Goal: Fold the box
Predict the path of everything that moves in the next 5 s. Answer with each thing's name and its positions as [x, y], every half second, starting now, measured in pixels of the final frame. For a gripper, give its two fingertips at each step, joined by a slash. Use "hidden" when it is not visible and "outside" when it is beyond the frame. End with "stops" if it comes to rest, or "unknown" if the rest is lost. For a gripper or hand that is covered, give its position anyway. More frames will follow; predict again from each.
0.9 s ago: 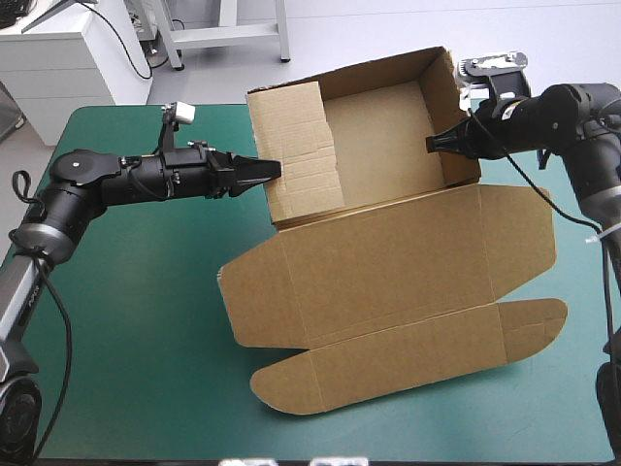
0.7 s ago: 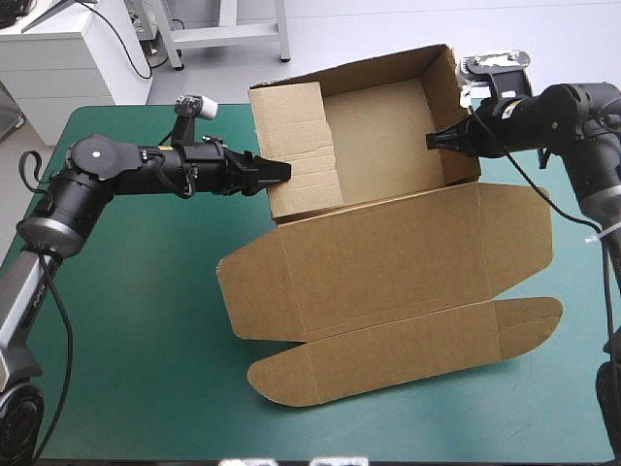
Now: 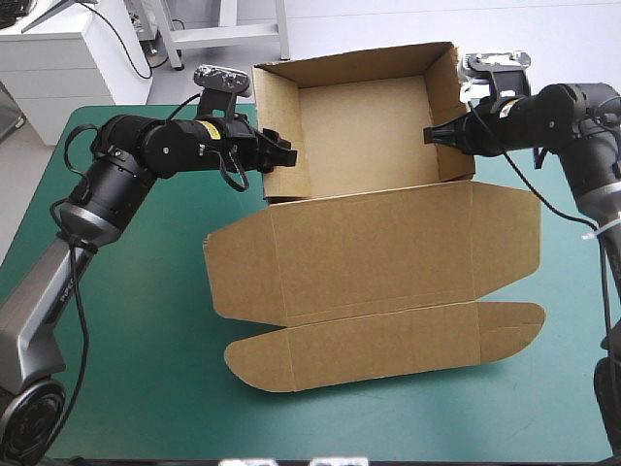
brown cardboard box: [372, 227] [367, 233] [361, 290] [359, 292] [358, 293] [356, 294] [356, 294] [356, 294] [356, 294] [370, 304] [451, 281]
left gripper: [296, 157]/[289, 161] [299, 161]/[293, 165] [311, 196]/[304, 200] [301, 187]/[291, 190] [291, 178]/[278, 181] [279, 172]/[264, 174] [222, 256]/[205, 246] [177, 365]/[153, 343] [158, 398]/[134, 367] [161, 391]/[136, 355] [162, 387]/[139, 349]
right gripper: [424, 135]/[430, 139] [418, 143]/[424, 147] [398, 188]/[405, 192] [396, 185]/[406, 192] [395, 181]/[407, 192] [394, 178]/[409, 192] [395, 179]/[409, 194] [392, 186]/[406, 202] [385, 194]/[403, 208] [387, 193]/[396, 197] [480, 178]/[487, 182]

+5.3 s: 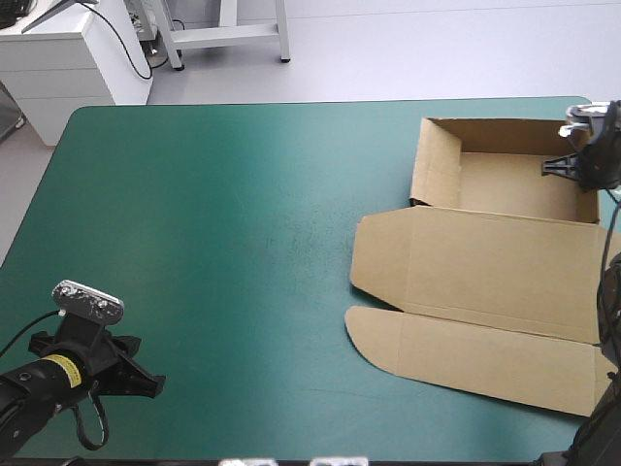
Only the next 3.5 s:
brown cardboard box: [505, 265] [543, 263] [549, 263] stops
left gripper: [163, 385]/[140, 346] [163, 386]/[139, 346] [157, 387]/[132, 347] [160, 384]/[136, 344] [163, 383]/[139, 344] [167, 388]/[143, 352] [176, 401]/[153, 370] [182, 412]/[160, 382]
right gripper: [542, 168]/[549, 172] [594, 170]/[601, 175] [598, 169]/[609, 185] [563, 156]/[582, 166] [518, 196]/[539, 192] [484, 309]/[505, 282] [485, 397]/[506, 355] [481, 428]/[504, 380]

